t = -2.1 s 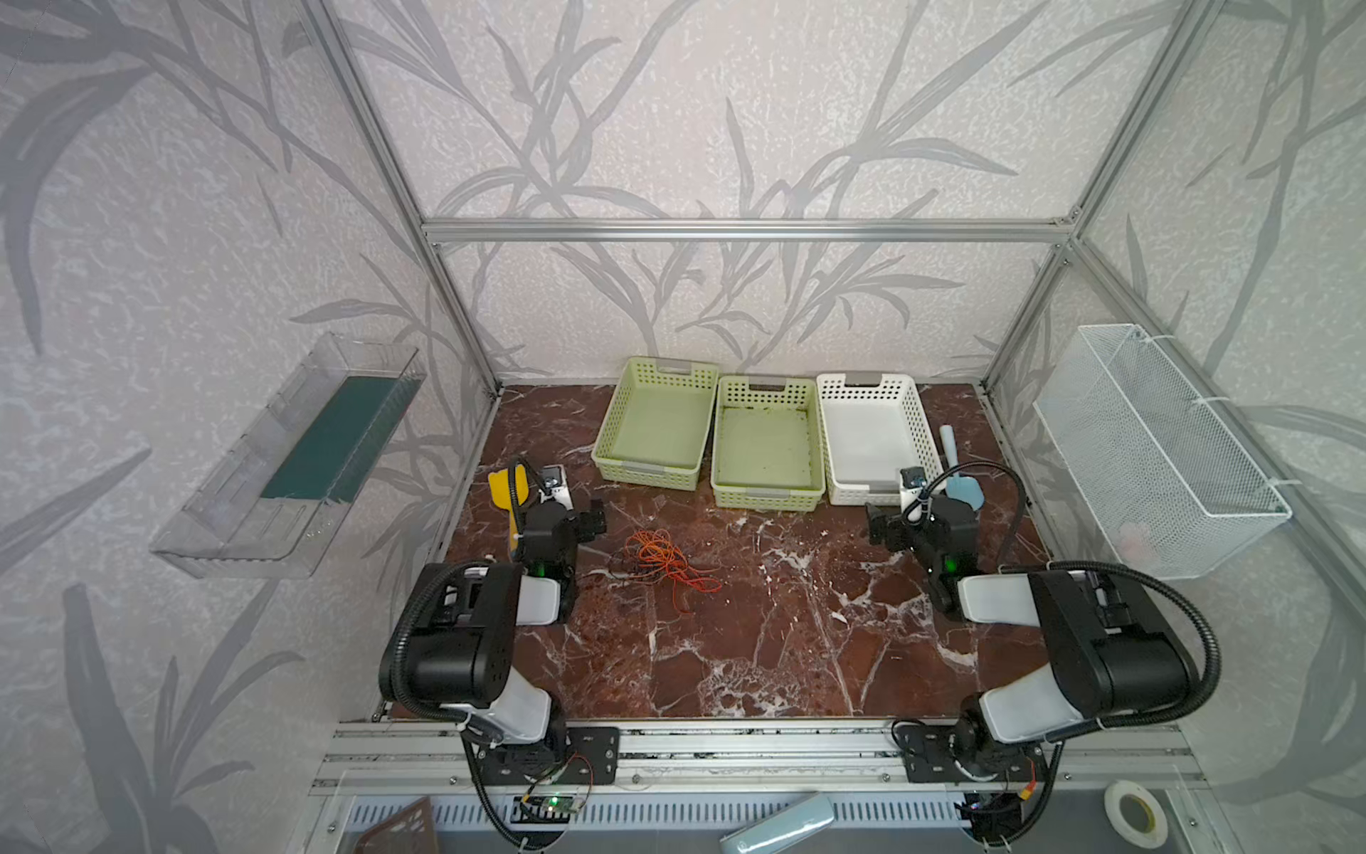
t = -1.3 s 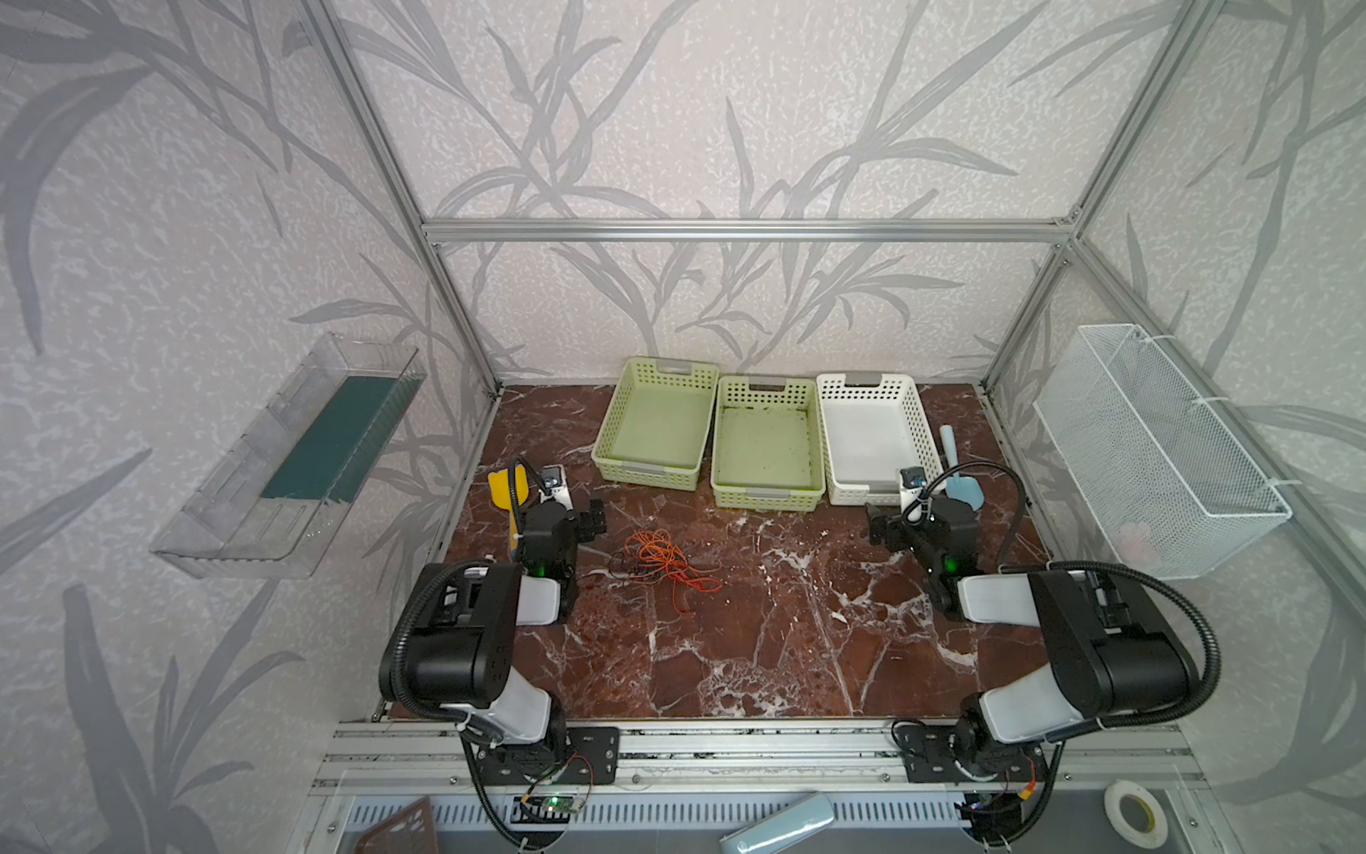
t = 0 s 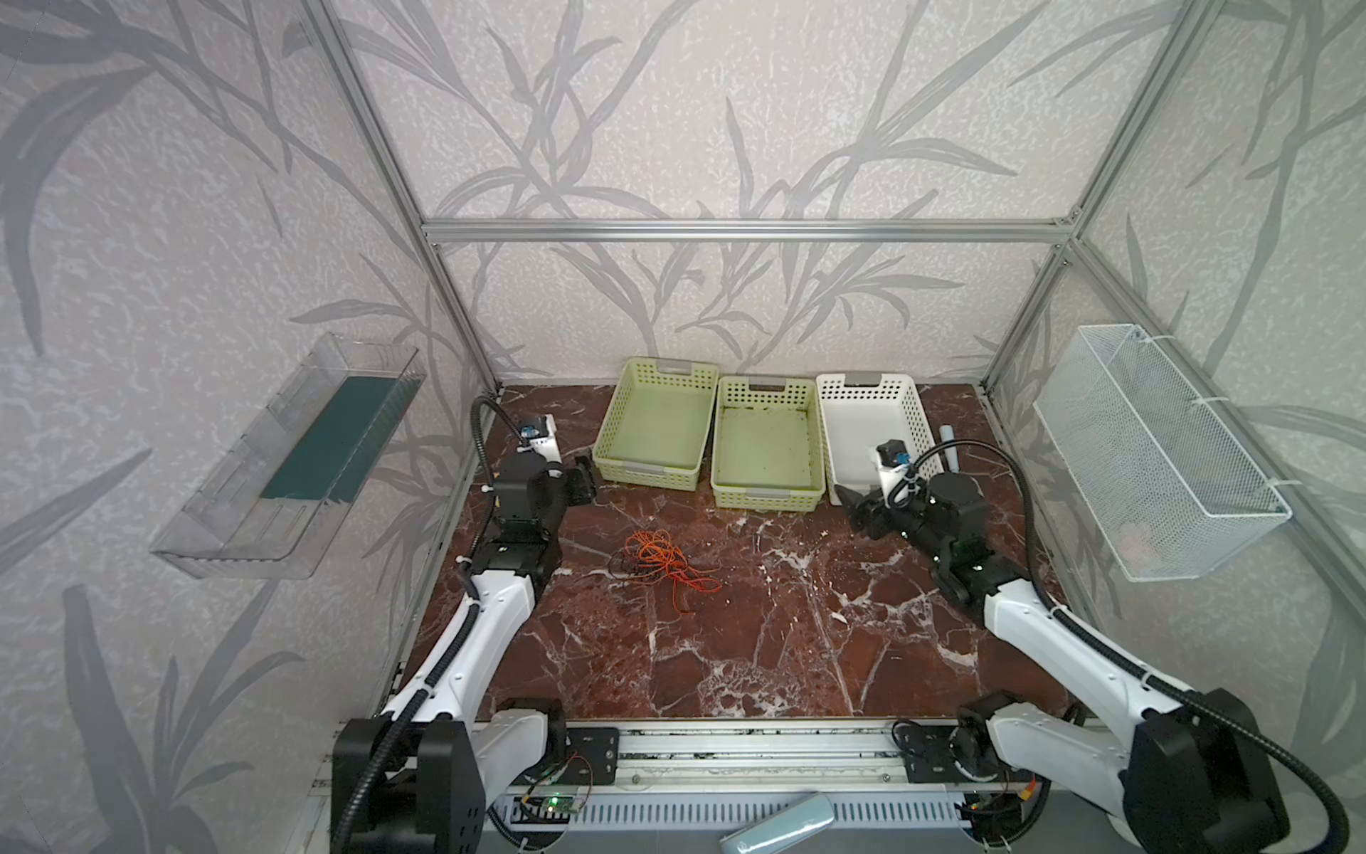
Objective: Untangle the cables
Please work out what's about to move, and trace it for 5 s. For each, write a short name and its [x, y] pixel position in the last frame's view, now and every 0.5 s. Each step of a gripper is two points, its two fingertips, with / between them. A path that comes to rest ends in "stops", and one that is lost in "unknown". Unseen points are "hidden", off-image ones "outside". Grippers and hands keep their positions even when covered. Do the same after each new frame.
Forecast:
orange cable: [670, 559] [670, 559] [670, 560] [670, 561] [673, 555] [687, 544] [689, 544] [689, 543] [689, 542] [703, 540] [728, 540]
red cable: [679, 570] [679, 570] [679, 570] [679, 570] [681, 570] [695, 570] [701, 570] [701, 570] [698, 570] [708, 572] [728, 578]
black cable: [634, 570] [634, 570] [634, 570] [635, 569] [642, 563] [660, 551] [667, 547] [668, 545] [668, 544] [683, 544] [705, 550]
orange cable: [664, 555] [664, 555] [665, 556] [668, 561] [671, 556] [685, 550] [689, 552] [688, 553] [687, 551] [699, 550] [724, 552]
robot's left gripper: [554, 455]/[590, 453] [638, 526]/[666, 534] [647, 537]/[666, 544] [672, 531]/[672, 532] [695, 490]/[695, 490] [714, 465]/[714, 465] [723, 458]/[723, 458] [724, 452]/[724, 453] [722, 444]/[722, 444] [690, 420]/[736, 433] [671, 506]/[708, 516]
robot's right gripper: [836, 487]/[874, 468] [742, 562]/[755, 545] [741, 564]/[753, 550] [745, 565]/[755, 554] [729, 555]/[739, 538] [690, 557]/[703, 532] [686, 527]/[701, 507] [679, 509]/[688, 500] [677, 499]/[678, 499] [712, 510]/[712, 510] [731, 505]/[732, 505]

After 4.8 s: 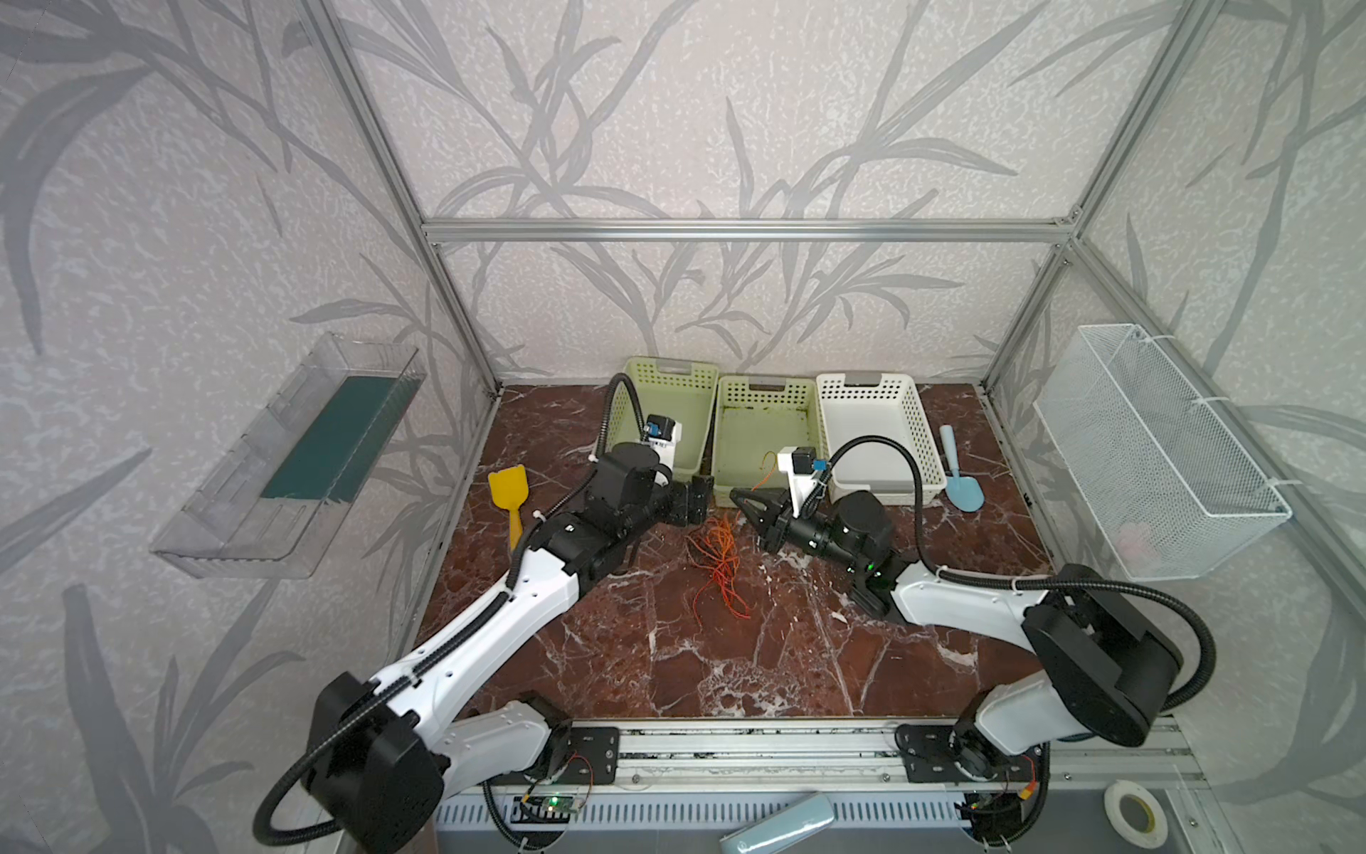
orange cable: [719, 540] [741, 540] [745, 532] [777, 485] [824, 468] [855, 476] [848, 491] [846, 501] [845, 504] [850, 502] [861, 499]
red cable: [724, 574] [734, 583] [738, 583] [719, 574] [711, 576] [669, 581] [642, 569] [649, 573] stops
black cable: [700, 547] [713, 555] [719, 557] [709, 553] [700, 553] [667, 550] [642, 547] [653, 548] [664, 543] [671, 536] [672, 534]
orange cable: [717, 549] [734, 557] [741, 555] [741, 540] [734, 536] [708, 540] [688, 542] [691, 544] [695, 544] [704, 541] [706, 540]
robot's left gripper: [667, 468]/[711, 480] [690, 526]/[724, 537] [712, 546]/[741, 553] [724, 538]/[726, 538] [718, 537]/[720, 537] [679, 532]/[681, 532] [644, 523]/[646, 523] [654, 523]/[676, 530] [705, 515]/[739, 542] [779, 526]/[806, 558] [813, 521]/[815, 523]
robot's right gripper: [732, 493]/[732, 493] [733, 509]/[733, 509] [725, 503]/[725, 503] [763, 469]/[763, 469] [839, 431]/[840, 431] [905, 414]/[905, 414] [926, 436]/[927, 436] [907, 457]/[907, 457] [900, 465]/[900, 465] [903, 459]/[903, 459] [910, 450]/[910, 450]

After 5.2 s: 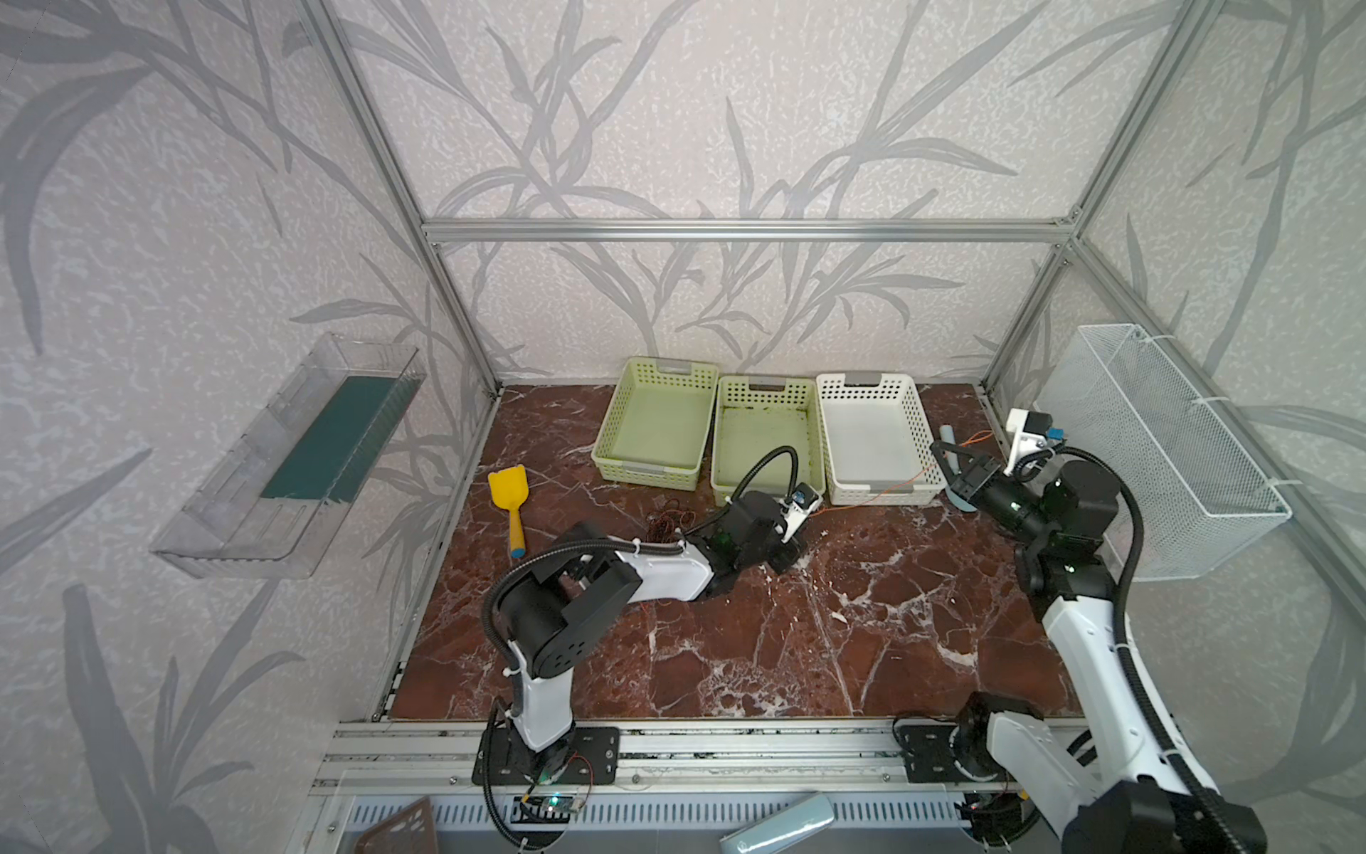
orange cable: [867, 497] [869, 509] [875, 519] [881, 523] [869, 519] [838, 529] [820, 523] [824, 497] stops
robot's left gripper: [806, 527]/[806, 527] [799, 546]/[799, 546] [803, 534]/[803, 534] [816, 507]/[816, 507] [829, 482]/[829, 482] [834, 480]/[834, 480] [856, 460]/[856, 460] [876, 440]/[876, 440] [878, 437]/[879, 437] [876, 438]/[876, 438] [870, 451]/[870, 451]
robot's right gripper: [933, 444]/[933, 444] [939, 465]/[939, 465] [957, 505]/[957, 505] [940, 522]/[940, 522] [898, 505]/[917, 515] [813, 554]/[832, 533] [778, 541]/[800, 519] [750, 521]/[767, 502] [730, 512]/[737, 503] [732, 508]/[747, 494] [732, 496]/[734, 494]

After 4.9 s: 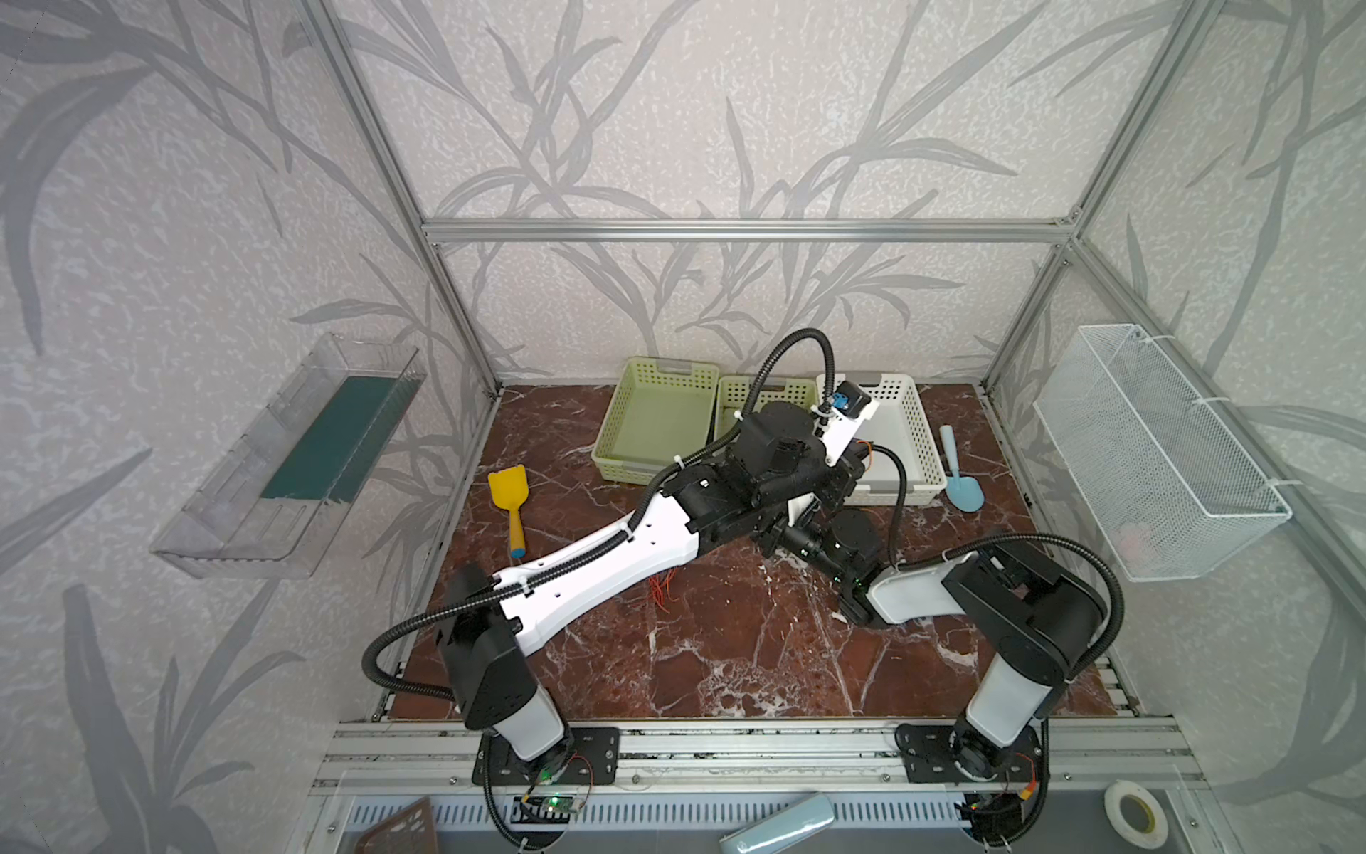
orange cable: [822, 497] [820, 504] [809, 508] [813, 505] [828, 494] [878, 456] [914, 411] [865, 391] [797, 406] [763, 433] [757, 441]
robot's left gripper: [872, 447]/[872, 447] [845, 436]/[864, 452] [731, 429]/[778, 449] [655, 511]/[696, 517] [662, 539]/[671, 540] [661, 539]/[663, 540] [663, 540]/[664, 541] [675, 542]/[676, 542] [686, 550]/[687, 550] stops
robot's right gripper: [731, 496]/[738, 490] [735, 504]/[735, 504] [753, 517]/[753, 517] [762, 515]/[762, 515] [783, 504]/[783, 504] [827, 463]/[827, 463] [844, 421]/[844, 421] [798, 381]/[798, 381] [751, 353]/[751, 353] [723, 404]/[724, 404] [720, 425]/[747, 417]

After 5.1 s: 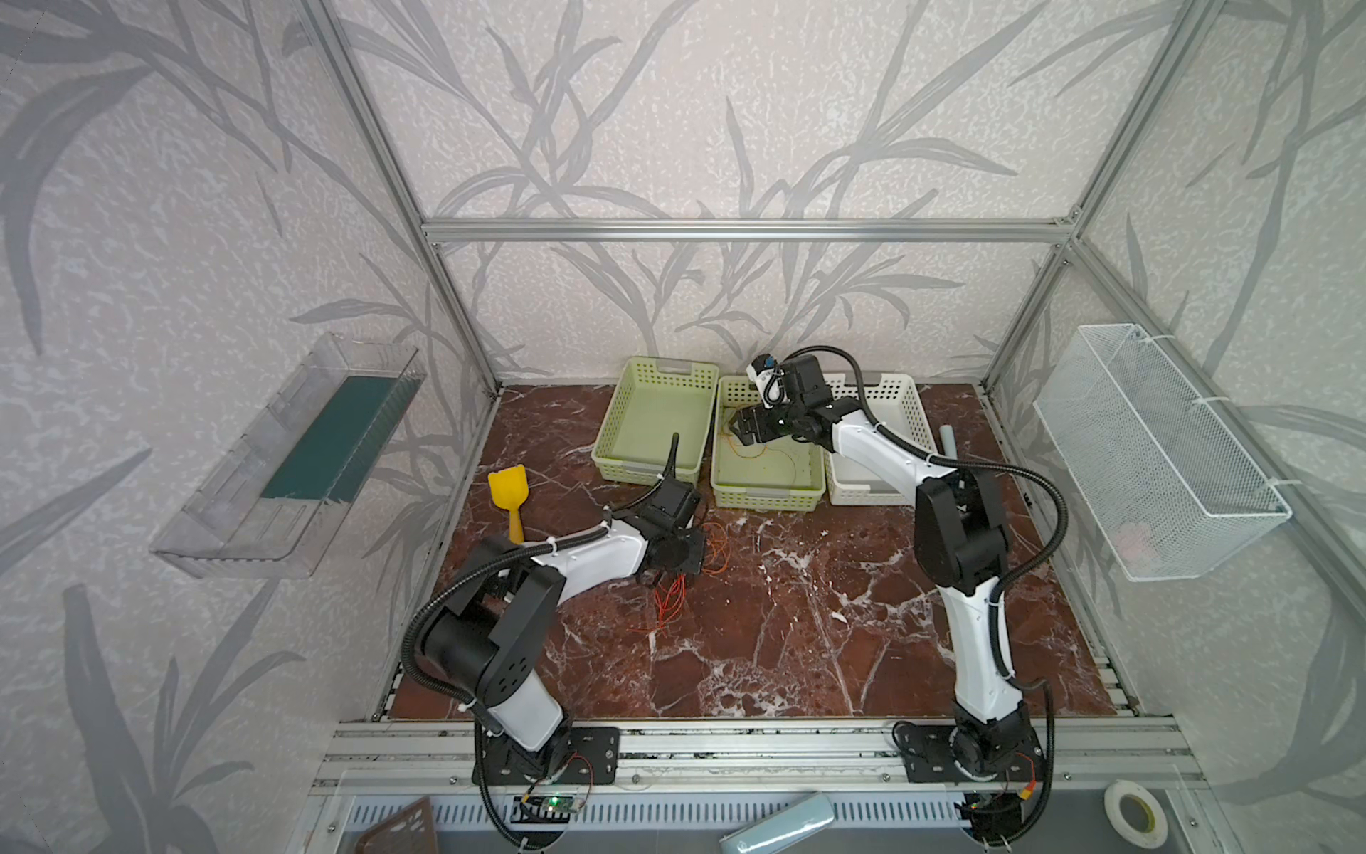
black cable: [685, 555] [693, 555] [709, 553] [716, 552] [713, 549] [697, 543] [692, 547] [700, 553] [705, 556] [706, 557] [695, 547]
orange cable: [713, 547] [723, 545] [744, 543] [751, 539] [747, 534] [729, 528] [724, 534] [732, 543] [738, 546] [740, 544] [734, 531]
robot's left gripper: [691, 555]/[692, 555] [701, 558]/[703, 558] [725, 545]/[726, 546] [731, 542]/[732, 542] [727, 528]/[728, 529] [700, 522]/[701, 522] [696, 545]/[697, 546] [703, 548]/[704, 548] [711, 555]/[712, 555] [712, 557]/[713, 558] [698, 541]/[699, 541]
robot's right gripper: [731, 422]/[763, 413] [759, 432]/[789, 421] [771, 557]/[791, 550] [757, 558]/[772, 555] [771, 551]/[772, 551] [820, 535]/[823, 535] [834, 540]/[840, 539] [822, 538]/[844, 535] [772, 538]/[794, 534] [757, 530]/[778, 526] [791, 519]/[791, 519]

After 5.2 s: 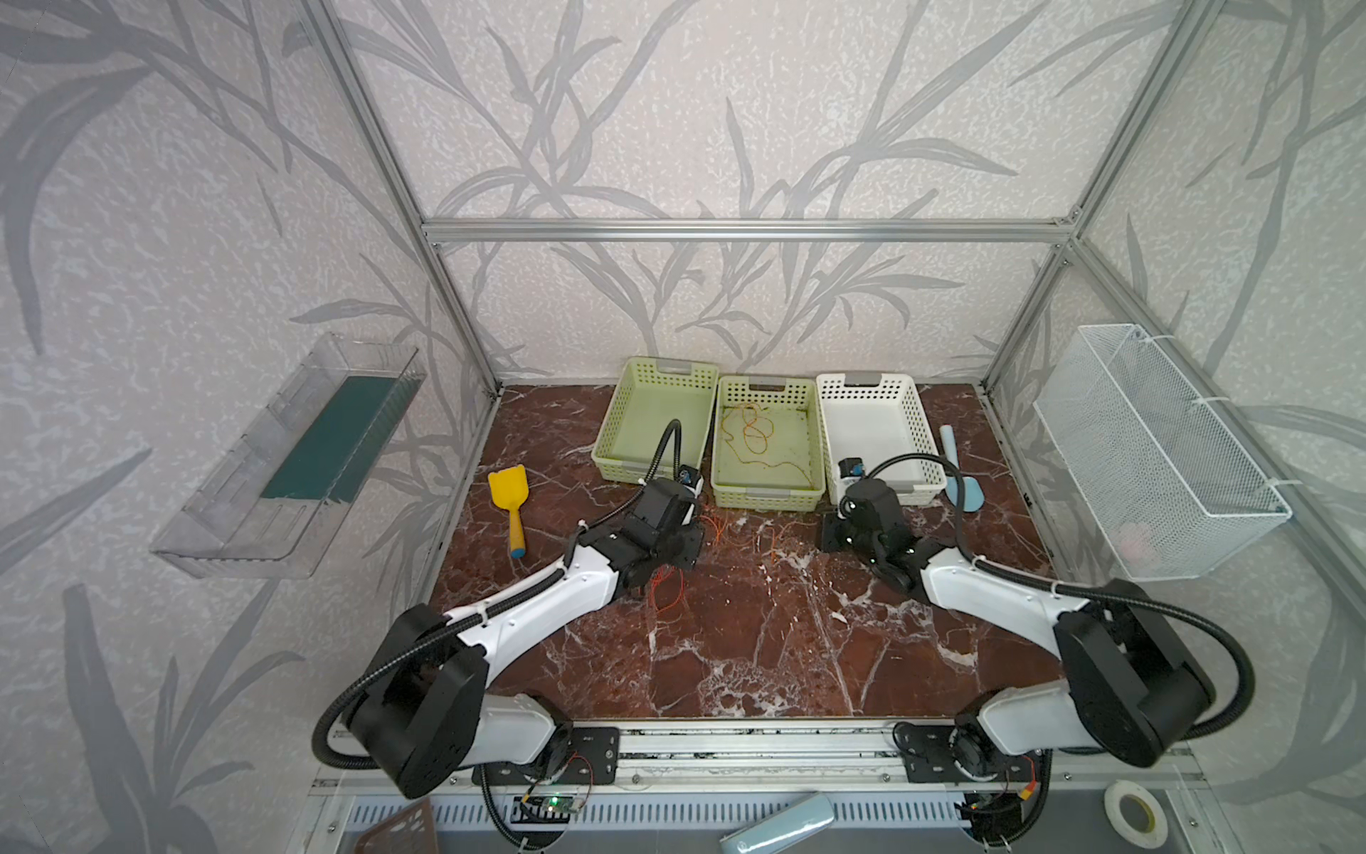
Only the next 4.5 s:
red cable: [668, 589] [659, 562] [651, 536] [648, 515] [661, 529] [643, 534] [626, 541] [647, 543] [669, 545] [683, 547]
black cable: [691, 544] [677, 520] [663, 495] [655, 475] [674, 483] [660, 483] [646, 483] [669, 486] [693, 489] [709, 491]
orange cable: [732, 527] [773, 534] [816, 542] [849, 547] [827, 538] [846, 534] [869, 536] [859, 542] [848, 549] [841, 553]
robot's left gripper: [686, 528]/[688, 529] [644, 500]/[646, 501] [602, 490]/[603, 490] [656, 482]/[657, 483] [681, 495]/[682, 496] [664, 494]/[665, 495] [622, 491]/[623, 492] [646, 501]/[647, 502] [693, 508]/[694, 508] [716, 501]/[718, 502]
robot's right gripper: [820, 513]/[820, 513] [911, 538]/[911, 538] [918, 560]/[918, 560] [893, 529]/[923, 543] [838, 494]/[883, 493] [882, 510]/[927, 524] [926, 527]/[960, 547] [906, 530]/[940, 555] [883, 532]/[910, 565] [870, 537]/[891, 558]

